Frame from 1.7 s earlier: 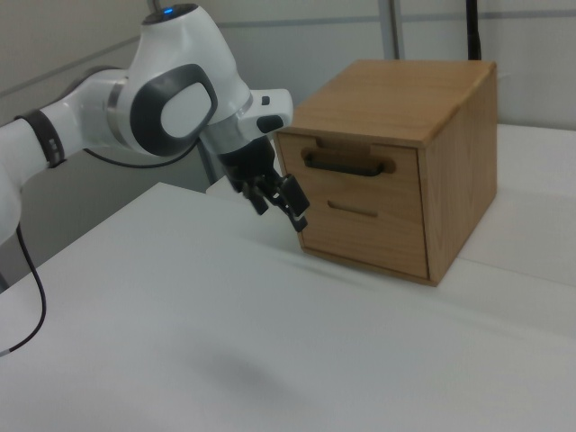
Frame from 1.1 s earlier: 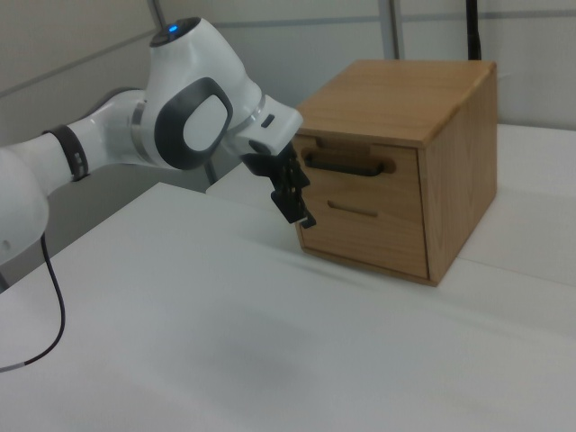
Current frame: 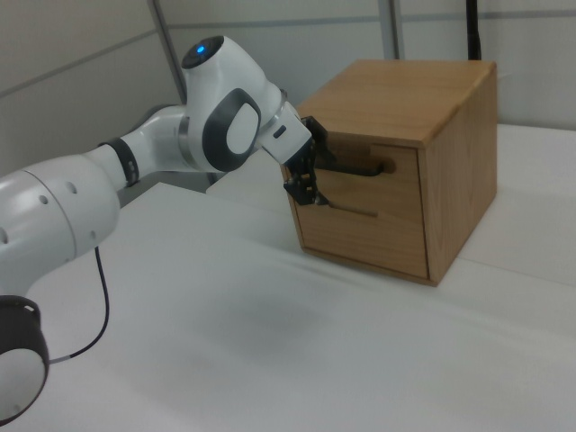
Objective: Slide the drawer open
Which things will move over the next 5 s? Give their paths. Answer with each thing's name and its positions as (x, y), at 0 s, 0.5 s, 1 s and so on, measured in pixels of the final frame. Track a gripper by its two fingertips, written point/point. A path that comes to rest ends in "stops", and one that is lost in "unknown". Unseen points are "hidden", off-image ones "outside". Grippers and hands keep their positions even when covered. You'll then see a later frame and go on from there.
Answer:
wooden drawer with black handle: (351, 175) (351, 175) (351, 175) (351, 175) (344, 182) (338, 190) (331, 197) (323, 204) (316, 211) (310, 216) (308, 219)
gripper: (325, 204)/(333, 164) (335, 198)/(342, 166) (339, 197)/(346, 166) (344, 193)/(348, 174) (340, 190)/(341, 187) (322, 206)/(323, 203) (304, 219)/(305, 216) (286, 233)/(287, 229) (272, 243)/(273, 240) (259, 255)/(260, 251) (249, 268)/(255, 252)

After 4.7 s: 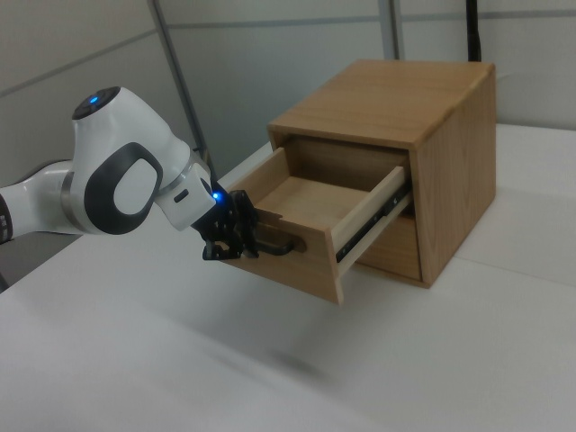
gripper: (256, 256)/(257, 253) (244, 271)/(254, 246) (242, 261)/(257, 216) (218, 262)/(212, 227) (217, 264)/(185, 248) (222, 263)/(182, 254) (228, 265)/(187, 257) (231, 253)/(190, 245) (234, 248)/(192, 241) (237, 245)/(196, 237) (237, 243)/(196, 235)

